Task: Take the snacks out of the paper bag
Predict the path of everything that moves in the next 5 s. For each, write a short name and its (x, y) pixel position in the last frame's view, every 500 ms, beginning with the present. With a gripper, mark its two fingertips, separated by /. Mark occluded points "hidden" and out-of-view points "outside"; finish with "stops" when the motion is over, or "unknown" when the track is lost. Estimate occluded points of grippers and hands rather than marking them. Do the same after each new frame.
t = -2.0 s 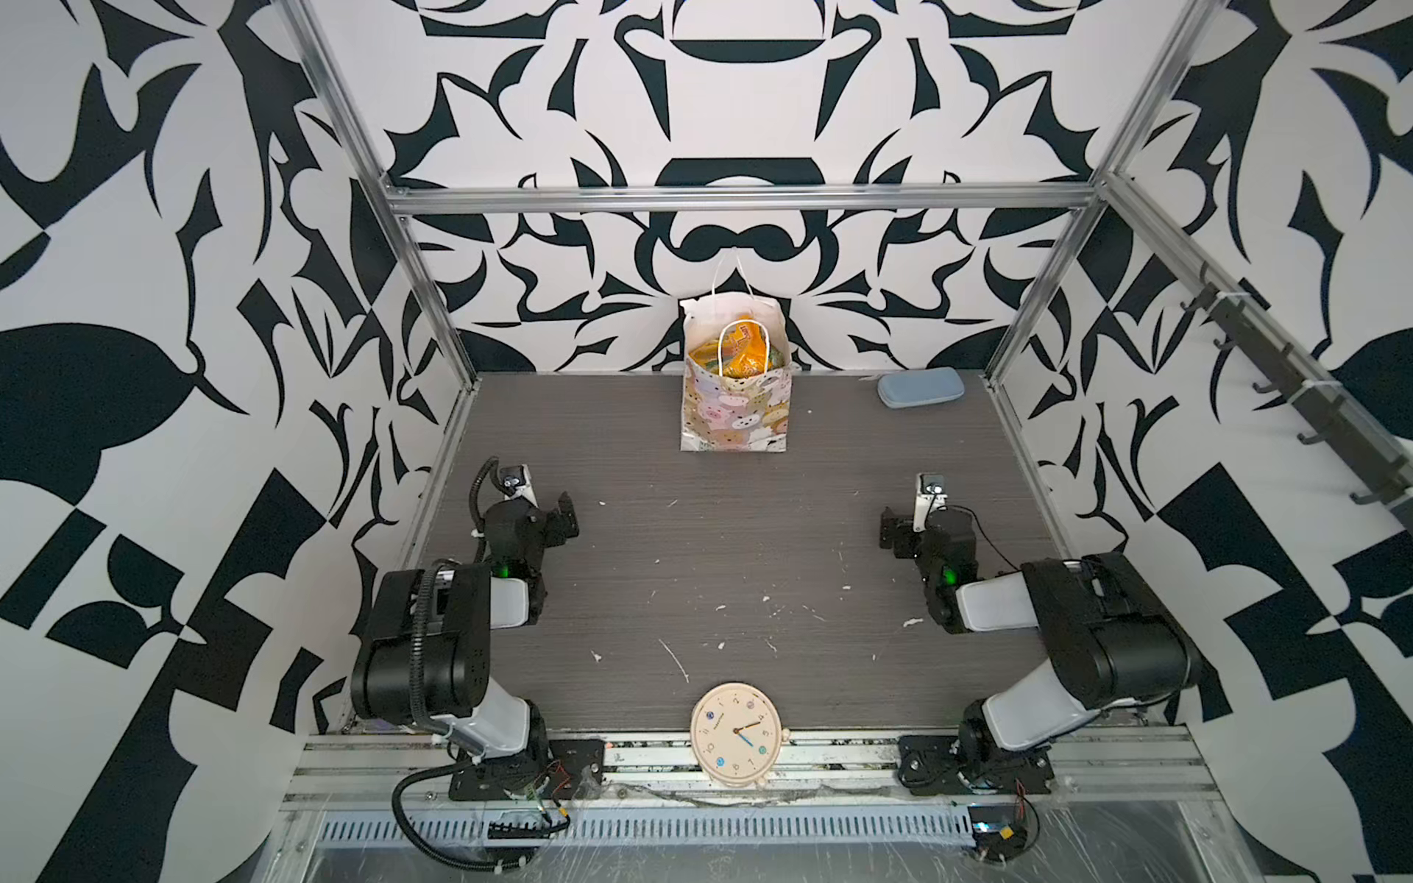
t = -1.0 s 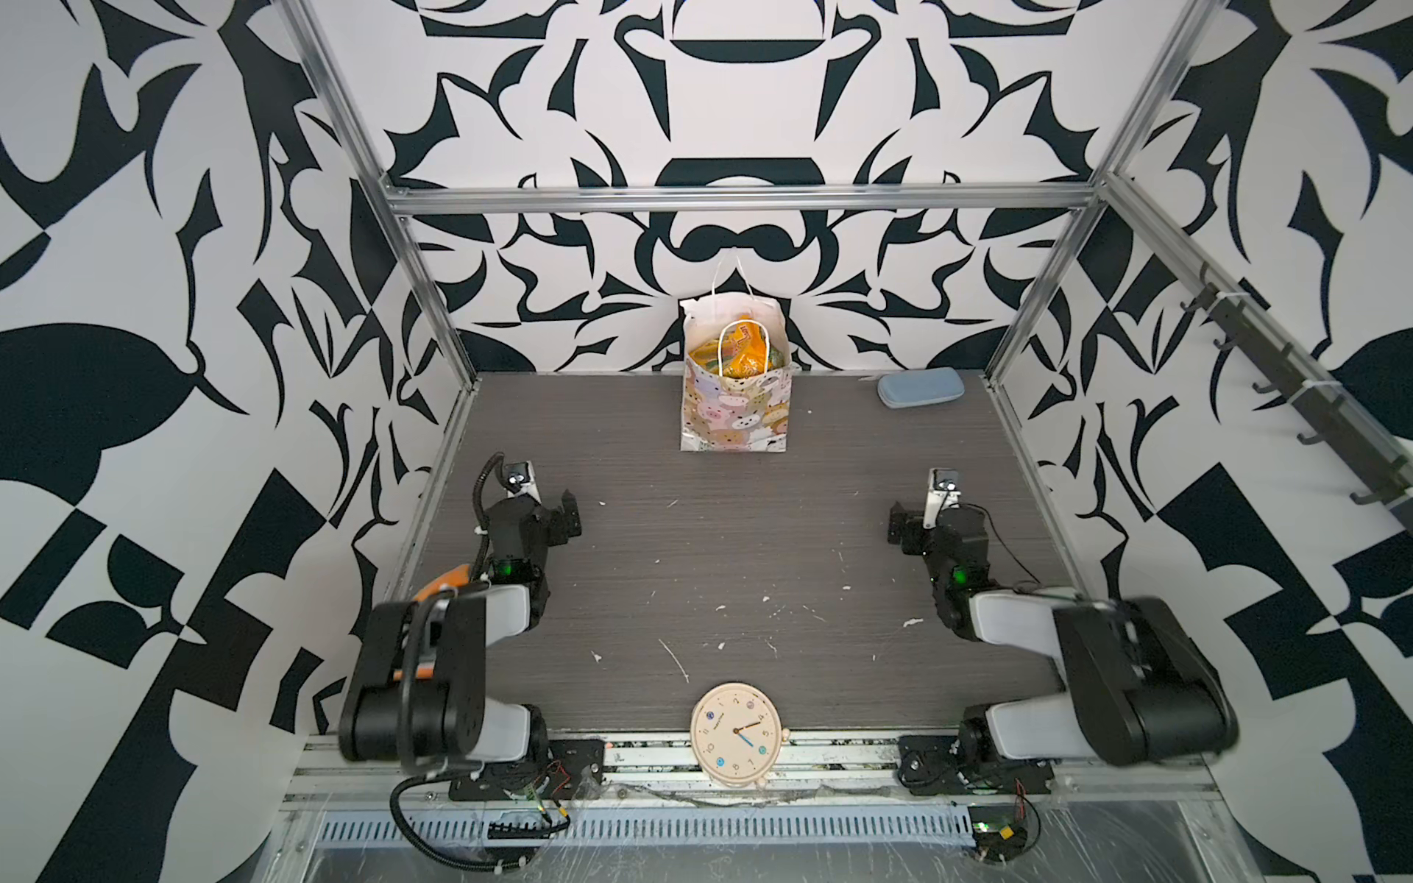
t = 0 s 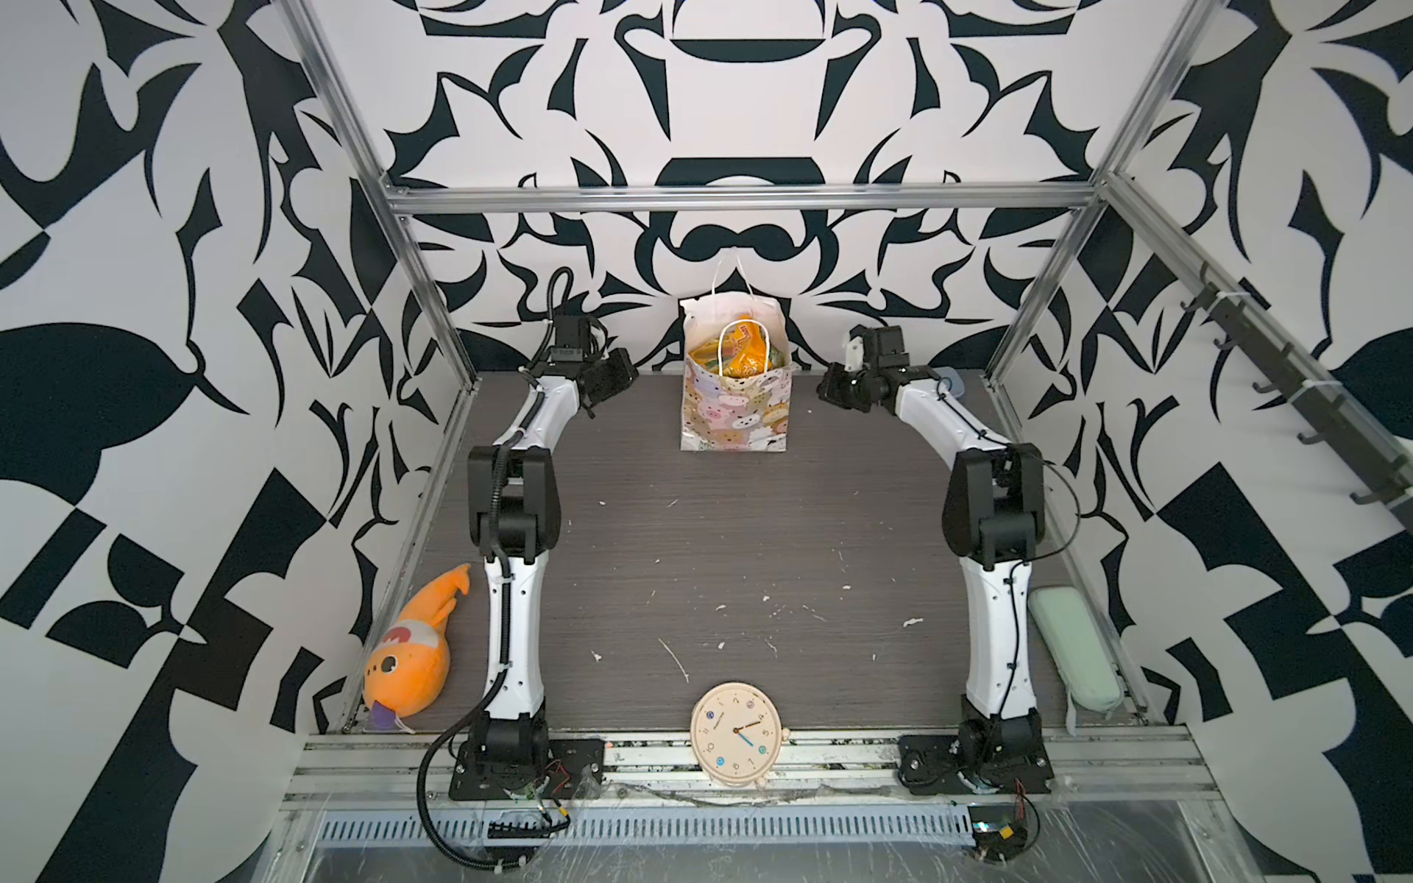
floral paper bag: (735, 380) (735, 380) (731, 380) (708, 385) (710, 387) (736, 391) (751, 393) (739, 402) (716, 426) (732, 444) (744, 448)
yellow snack pouch: (735, 364) (735, 364) (731, 364) (708, 367) (712, 370) (736, 375) (751, 375) (740, 386) (714, 408) (732, 428) (749, 431)
green snack packet: hidden hidden hidden (734, 369) (731, 369) hidden hidden hidden (740, 415) (765, 435) (777, 431)
robot's left gripper: (636, 372)/(637, 372) (669, 395)/(670, 395) (667, 399)/(667, 398) (657, 397)/(657, 397) (662, 413)/(662, 413) (689, 433)/(690, 432) (676, 401)/(677, 401) (676, 421)/(677, 421) (663, 449)/(663, 449) (676, 495)/(676, 495) (681, 501)/(682, 501)
robot's right gripper: (813, 389)/(816, 390) (786, 402)/(788, 404) (771, 412)/(773, 413) (753, 426)/(754, 426) (830, 398)/(832, 399) (840, 389)/(841, 390) (793, 401)/(794, 402) (781, 420)/(782, 421) (760, 446)/(761, 447) (789, 466)/(792, 468) (860, 439)/(880, 447)

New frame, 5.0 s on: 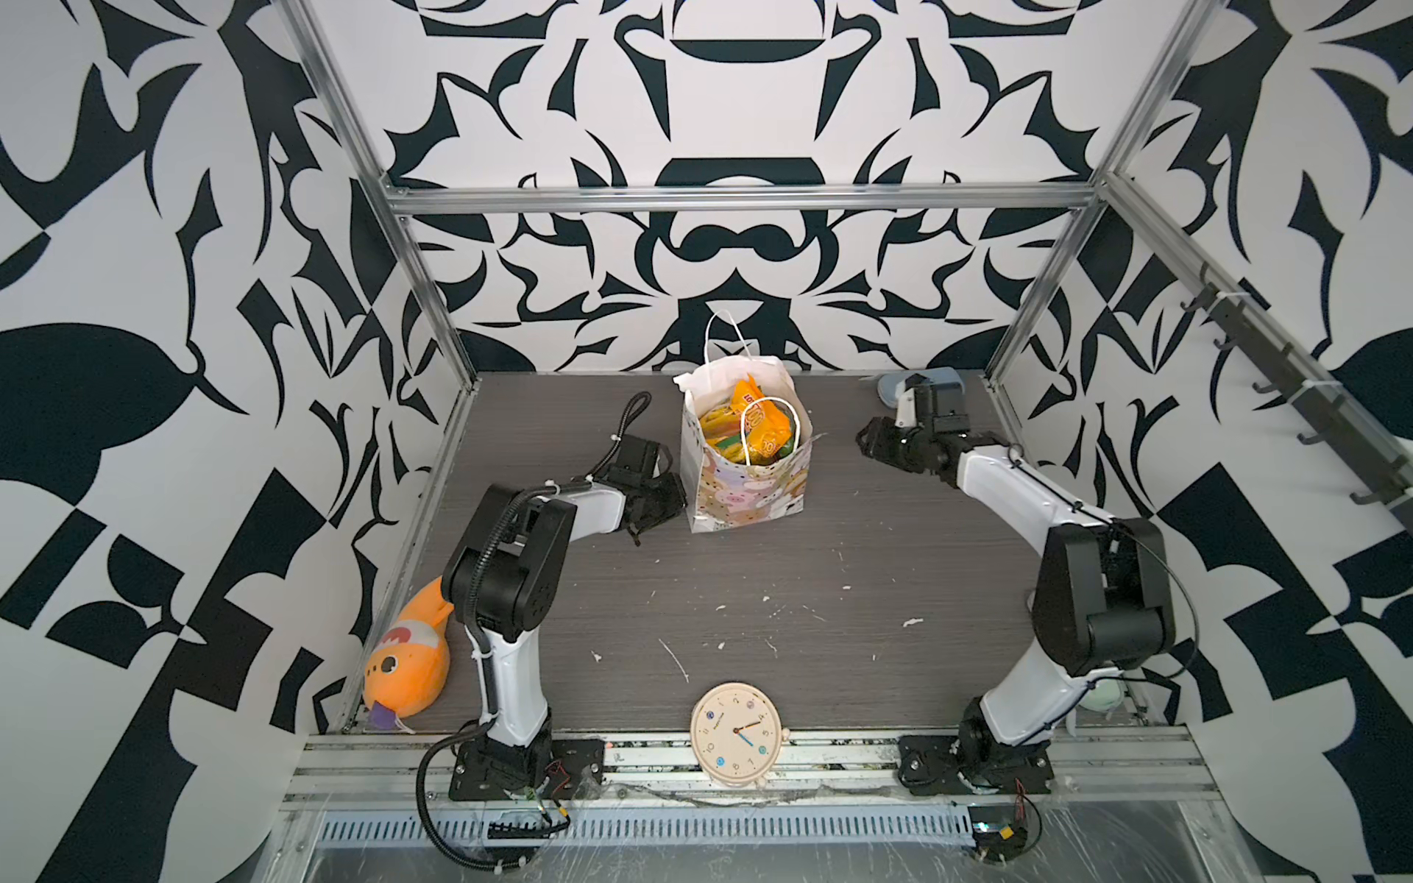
yellow snack pouch: (748, 430) (751, 433) (753, 433) (753, 433) (753, 433) (753, 433) (751, 434) (746, 437) (733, 429) (727, 408) (730, 379)
robot's left gripper: (682, 502)/(683, 502) (690, 473)/(691, 472) (678, 475)/(678, 475) (637, 409)/(655, 407) (652, 385)/(686, 386) (667, 407)/(701, 411) (662, 417)/(697, 421) (656, 429)/(691, 434) (650, 427)/(686, 432) (637, 427)/(674, 431) (626, 422)/(664, 425)
robot's right gripper: (855, 439)/(877, 447) (859, 436)/(892, 454) (855, 450)/(875, 458) (829, 379)/(850, 382) (769, 385)/(793, 384) (746, 405)/(782, 400) (745, 416)/(772, 413) (746, 421)/(748, 421) (719, 412)/(720, 412) (716, 389)/(717, 389) (731, 342)/(732, 343)

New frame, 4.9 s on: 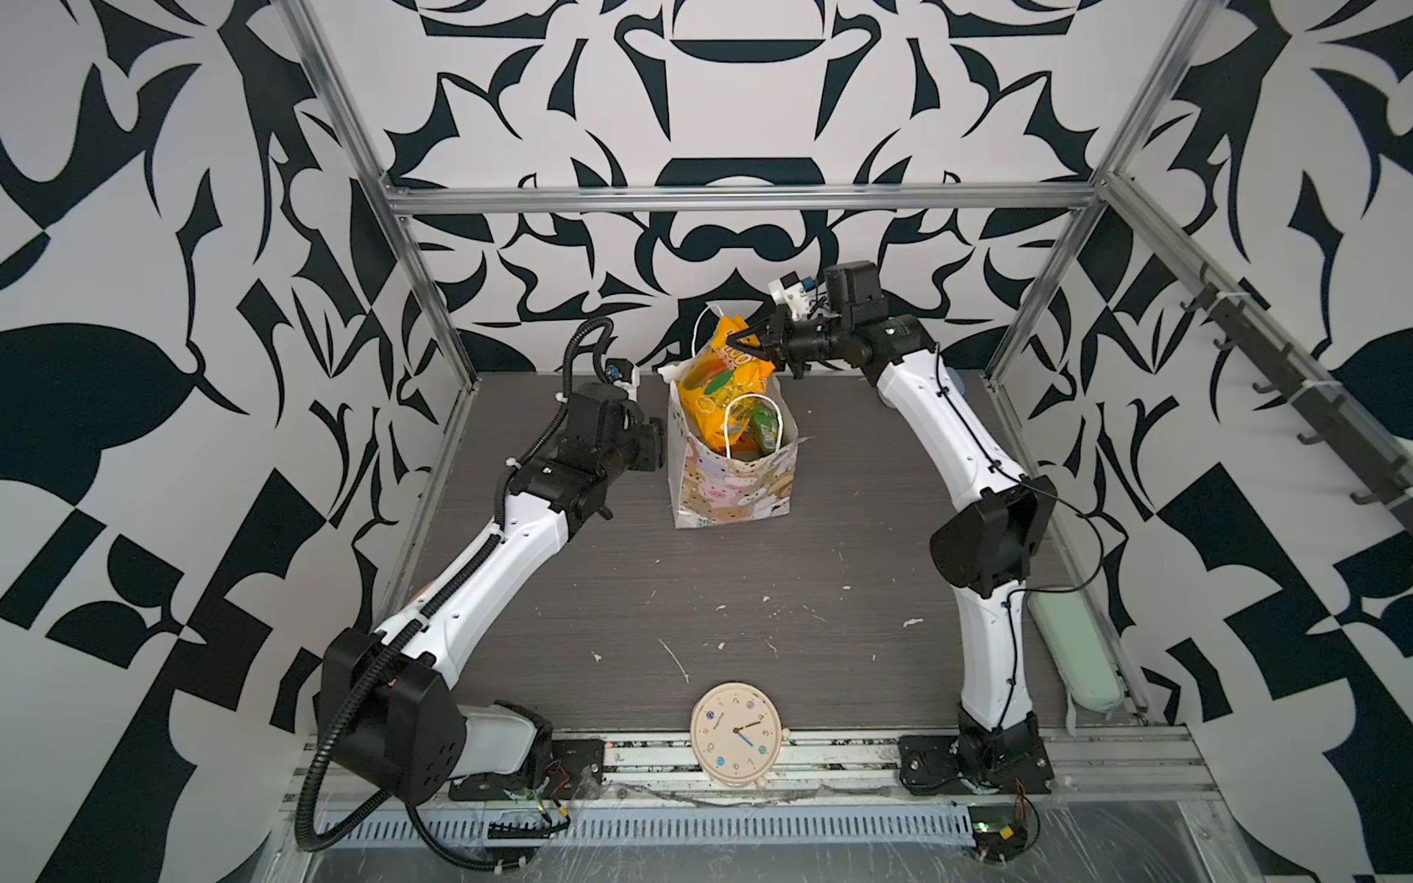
yellow snack pouch: (724, 384) (766, 345) (757, 408) (753, 426) (753, 426) (753, 426) (753, 428) (748, 425) (737, 415) (764, 362) (801, 316)
robot's right gripper: (728, 348)/(728, 348) (773, 299)/(774, 300) (867, 240)/(867, 241) (788, 337)/(808, 341) (758, 400)/(787, 391) (744, 396)/(780, 381) (729, 413)/(761, 399) (733, 413)/(744, 409) (737, 405)/(738, 405) (771, 342)/(772, 342) (816, 297)/(817, 297)

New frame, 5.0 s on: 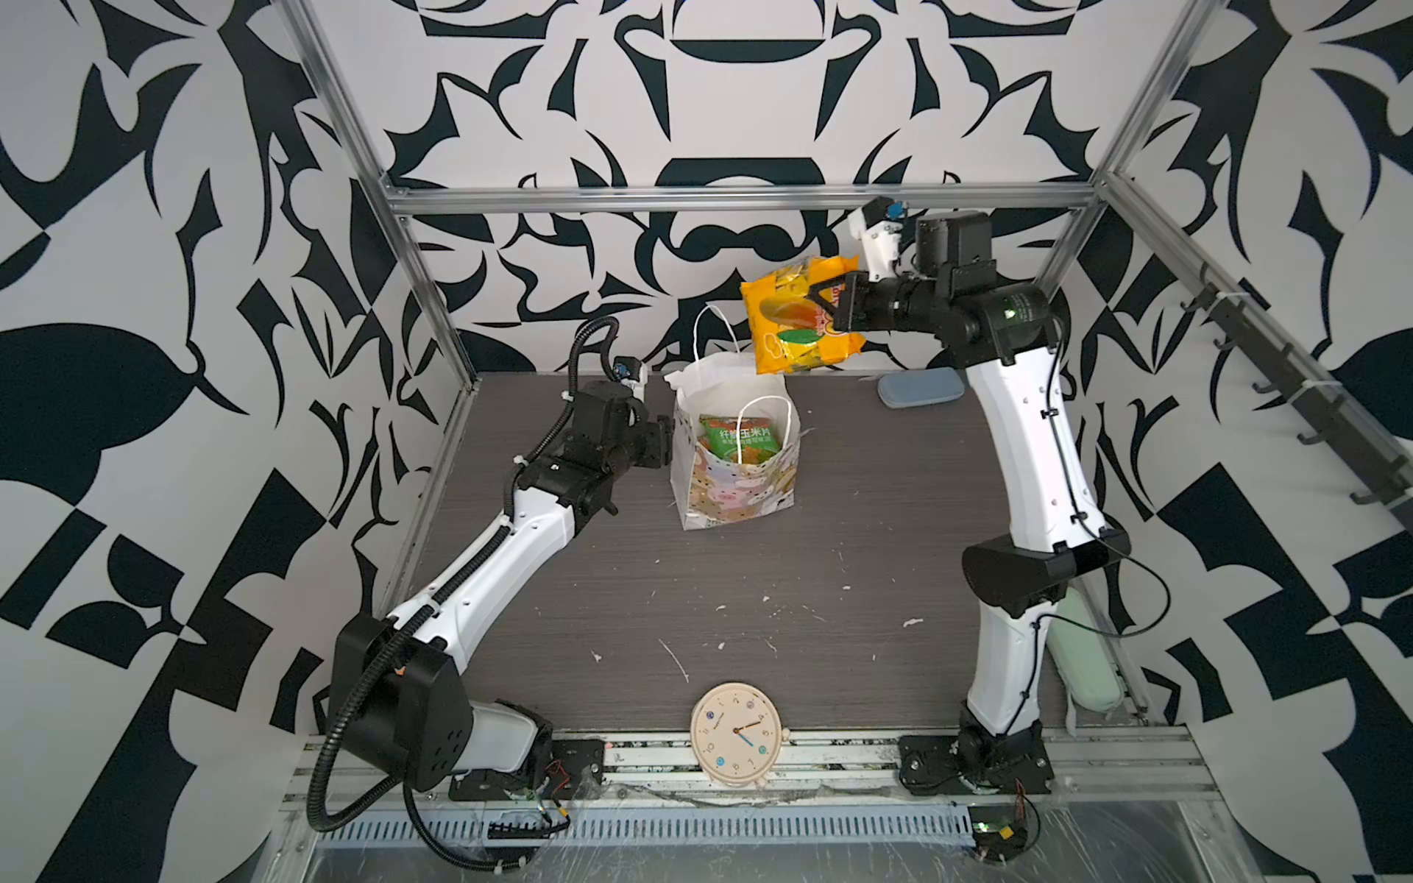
yellow snack pouch: (801, 316) (844, 412) (868, 455) (881, 462) (883, 467) (887, 468) (912, 468) stops
robot's left gripper: (633, 418)/(672, 423) (625, 427)/(665, 432) (628, 428)/(668, 434) (629, 428)/(668, 434) (631, 431)/(670, 437) (631, 432)/(671, 438) (632, 433)/(672, 440) (621, 333)/(667, 352) (672, 345)/(702, 366) (699, 371)/(711, 382) (709, 391)/(710, 391)
robot's right gripper: (816, 297)/(817, 297) (897, 381)/(898, 382) (867, 444)/(868, 444) (911, 411)/(950, 417) (857, 456)/(903, 456) (863, 461)/(906, 465) (897, 457)/(937, 466) (858, 407)/(896, 413) (834, 496)/(866, 500) (813, 509)/(842, 512) (778, 523)/(805, 527)

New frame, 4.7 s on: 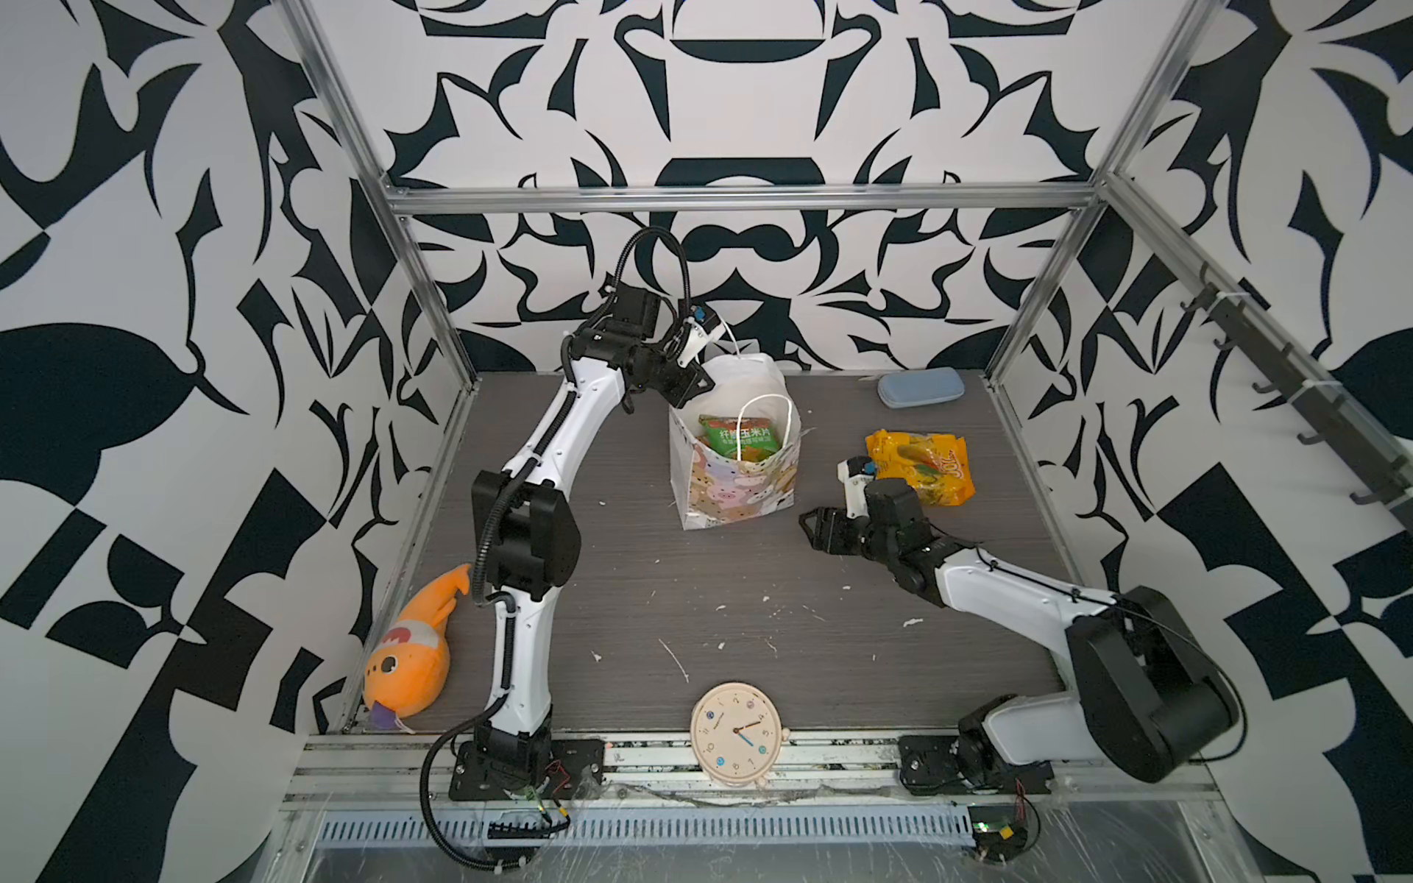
floral paper bag: (733, 444) (710, 435) (687, 426) (693, 446) (702, 457) (711, 472) (711, 475) (707, 474) stops
green snack packet: (740, 441) (718, 440) (696, 439) (702, 461) (711, 471) (718, 481) (718, 482) (716, 480) stops
orange and white snack packet: (737, 459) (713, 445) (689, 431) (697, 448) (707, 459) (712, 470) (712, 472) (711, 472) hidden hidden hidden
robot's left gripper: (707, 381)/(712, 386) (709, 394)/(709, 395) (686, 389)/(687, 390) (702, 429)/(703, 430) (708, 435)/(709, 436) (712, 439)/(713, 440) (712, 444)/(714, 446) (707, 439)/(708, 440) stops
robot's right gripper: (799, 521)/(827, 523) (762, 510)/(786, 515) (707, 481)/(729, 485) (721, 484)/(743, 489) (793, 464)/(819, 463) (728, 445)/(740, 436) (729, 486)/(751, 475) (693, 470)/(722, 451) (701, 457)/(704, 456) (718, 462)/(723, 460) (719, 481)/(738, 485)

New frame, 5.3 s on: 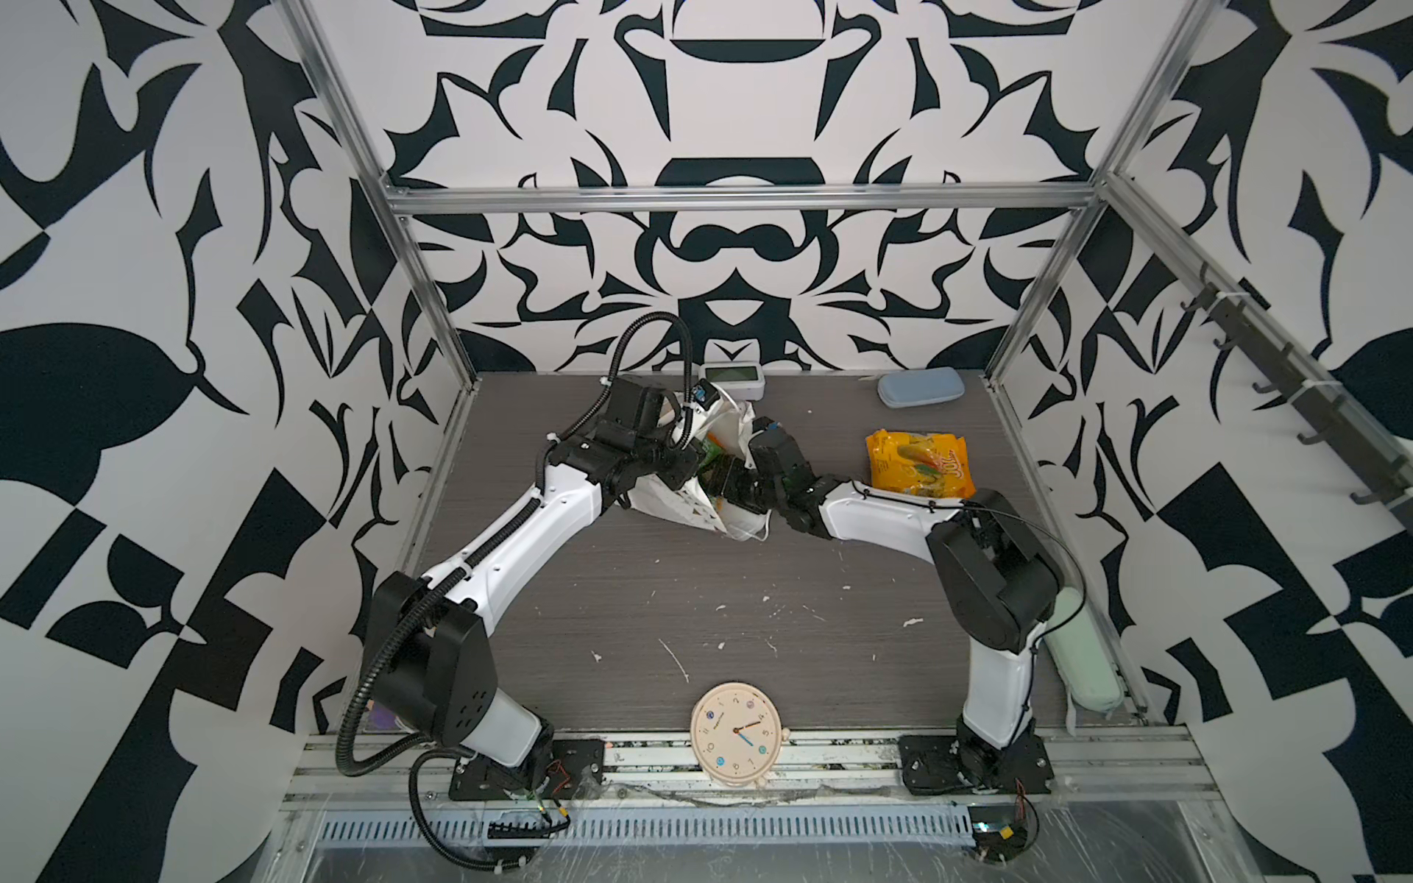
floral paper bag: (695, 472) (684, 466) (684, 466) (692, 470) (702, 472) (724, 480) (737, 513) (734, 508) (731, 500) stops
green snack packet: (709, 468) hidden (709, 457) (720, 465) (769, 432) (826, 404) (872, 451) (843, 486) (832, 476) (823, 464) (817, 457)
orange and white snack packet: hidden hidden hidden hidden hidden (732, 478) (745, 529) (740, 526) (733, 517) stops
robot's right gripper: (697, 475)/(724, 487) (679, 464)/(714, 484) (700, 470)/(701, 471) (735, 481)/(736, 481) (781, 449)/(782, 449) (852, 404)/(853, 404) (901, 451)/(902, 452) (853, 491)/(854, 491) (833, 468)/(834, 468) (833, 461)/(834, 461) (833, 447)/(834, 447)

